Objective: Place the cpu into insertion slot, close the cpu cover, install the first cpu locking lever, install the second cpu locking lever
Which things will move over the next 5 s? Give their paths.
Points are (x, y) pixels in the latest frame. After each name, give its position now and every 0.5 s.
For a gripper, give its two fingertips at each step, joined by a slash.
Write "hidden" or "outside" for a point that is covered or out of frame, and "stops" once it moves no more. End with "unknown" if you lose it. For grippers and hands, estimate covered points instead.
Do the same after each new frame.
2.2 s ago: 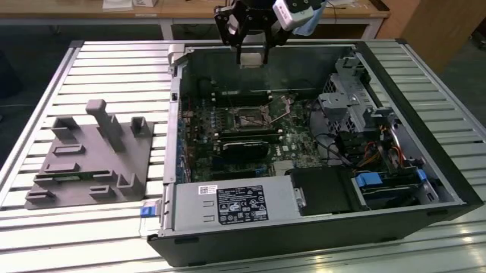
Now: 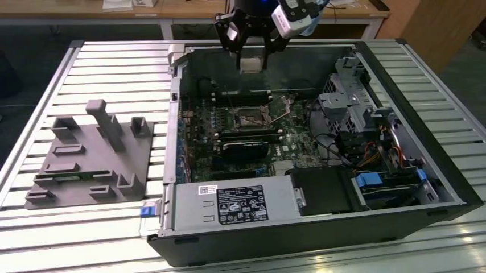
silver CPU chip: (251, 65) (251, 66) (251, 67) (251, 69) (251, 70) (251, 71) (251, 73) (250, 75) (250, 78) (250, 81) (250, 83)
gripper: (261, 72)/(240, 72) (261, 73)/(240, 74) (261, 74)/(240, 75) (261, 76)/(240, 76) (261, 77)/(239, 77) (260, 78)/(239, 79) (260, 80)/(239, 80) (260, 82)/(239, 82) (260, 84)/(239, 84) (259, 87)/(239, 87) (260, 89)/(239, 89)

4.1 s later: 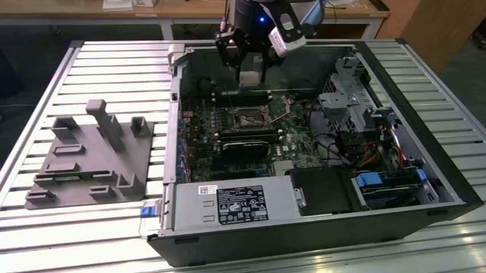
silver CPU chip: (250, 78) (250, 81) (250, 83) (251, 85) (251, 88) (251, 90) (252, 93) (252, 95) (253, 97) (254, 100) (254, 103)
gripper: (260, 85)/(239, 85) (259, 87)/(239, 87) (260, 89)/(239, 89) (260, 91)/(240, 91) (260, 93)/(240, 93) (260, 95)/(240, 95) (261, 97)/(241, 98) (263, 99)/(244, 100) (263, 102)/(244, 103) (263, 105)/(244, 106) (262, 107)/(244, 108)

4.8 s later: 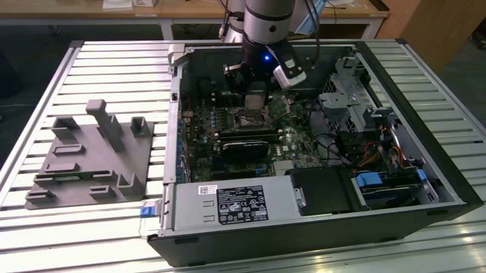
gripper: (262, 106)/(244, 107) (262, 109)/(244, 110) (262, 111)/(244, 113) (261, 113)/(244, 114) (262, 113)/(244, 114) (262, 113)/(244, 113) stops

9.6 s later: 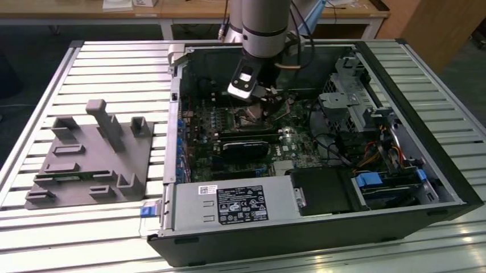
gripper: (264, 122)/(253, 110) (263, 123)/(254, 111) (263, 124)/(255, 111) (262, 123)/(255, 110) (262, 124)/(256, 111) (261, 125)/(256, 111) (258, 124)/(254, 111) (256, 124)/(252, 111) (254, 126)/(250, 112) stops

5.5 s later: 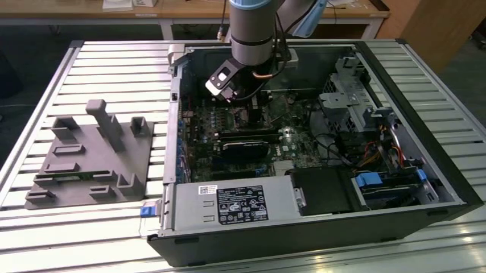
gripper: (252, 128)/(250, 115) (252, 129)/(250, 115) (252, 129)/(250, 115) (252, 129)/(250, 115) (252, 129)/(250, 114) (253, 127)/(250, 112) (253, 124)/(251, 108) (253, 123)/(251, 107) (253, 123)/(251, 107) (253, 120)/(251, 111) (252, 118)/(252, 114)

